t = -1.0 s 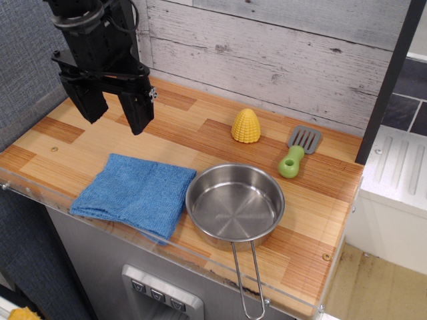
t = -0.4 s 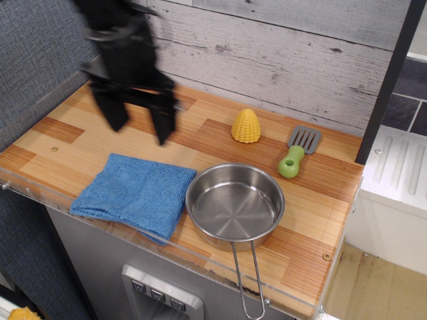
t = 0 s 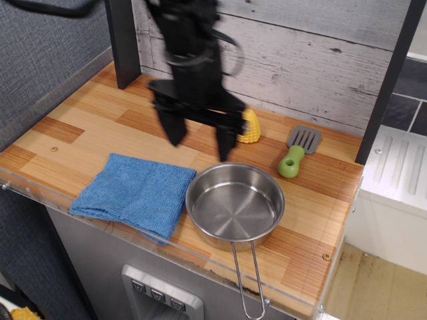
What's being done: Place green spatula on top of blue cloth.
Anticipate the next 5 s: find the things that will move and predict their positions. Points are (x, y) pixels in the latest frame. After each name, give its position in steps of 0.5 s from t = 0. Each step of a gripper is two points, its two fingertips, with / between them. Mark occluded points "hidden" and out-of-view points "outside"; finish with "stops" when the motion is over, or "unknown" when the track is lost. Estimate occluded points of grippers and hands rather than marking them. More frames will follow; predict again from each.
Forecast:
green-handled spatula with gray blade: (300, 151) (300, 151) (300, 151) (300, 149) (300, 146) (246, 108) (165, 145) (138, 162) (133, 183) stops
black robot gripper: (175, 145)/(223, 160) (244, 146)/(292, 160) (264, 150)/(311, 163) (268, 163)/(305, 174) (278, 162)/(303, 169) (222, 122)/(251, 130) (140, 160)/(167, 168) (113, 178)/(138, 186) (109, 192)/(139, 199) (106, 154)/(152, 165) (120, 105)/(164, 115)

